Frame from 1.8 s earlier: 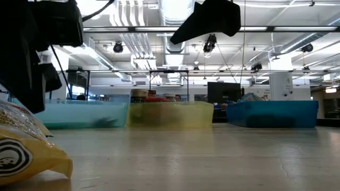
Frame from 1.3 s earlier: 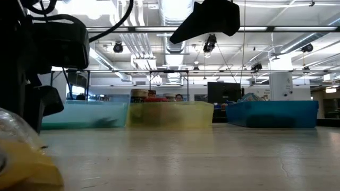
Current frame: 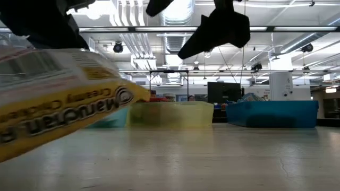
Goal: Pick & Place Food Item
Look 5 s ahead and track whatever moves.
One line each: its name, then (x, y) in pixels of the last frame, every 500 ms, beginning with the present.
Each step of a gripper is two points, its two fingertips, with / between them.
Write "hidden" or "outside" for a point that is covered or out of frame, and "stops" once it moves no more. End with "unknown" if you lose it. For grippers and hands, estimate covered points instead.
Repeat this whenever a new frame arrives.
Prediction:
yellow ramen packet: (48, 101) (74, 95) (86, 88) (97, 82) (101, 80) (105, 77) (107, 75) (108, 72) (145, 56) (196, 46) (233, 52)
robot's left gripper: (80, 55)/(80, 55) (100, 23)/(100, 23) (102, 19)/(102, 19) (106, 7)/(106, 7) (108, 2)/(108, 2) (108, 0)/(108, 0) (110, 2)/(110, 2) outside outside outside outside
robot's right gripper: (150, 17)/(179, 56) (130, 20)/(161, 58) (107, 2)/(140, 47) (99, 25)/(132, 62) (94, 23)/(127, 62) (106, 37)/(119, 52) (111, 42)/(112, 44) (112, 44)/(113, 45) (141, 22)/(142, 23) (191, 30)/(192, 31) (226, 42)/(227, 42)

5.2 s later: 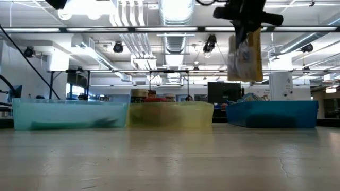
yellow ramen packet: (245, 55) (264, 69) (275, 86) (278, 101) (279, 106) (277, 107) stops
dark blue plastic bin: (272, 114) (272, 114) (272, 114) (276, 114) (279, 114) stops
robot's right gripper: (237, 48)/(238, 48) (254, 58)/(255, 58) (268, 80)/(269, 80) (275, 98)/(275, 97) (271, 104)/(272, 104) (265, 106)/(277, 103) (257, 95)/(275, 91) (246, 76)/(260, 74) (243, 54)/(244, 54) (273, 23)/(273, 24) outside

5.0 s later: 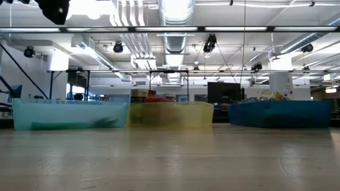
robot's left gripper: outside (90, 15)/outside (82, 41)/(70, 25) (84, 51)/(72, 37) (85, 63)/(73, 52) (89, 64)/(77, 54) stops

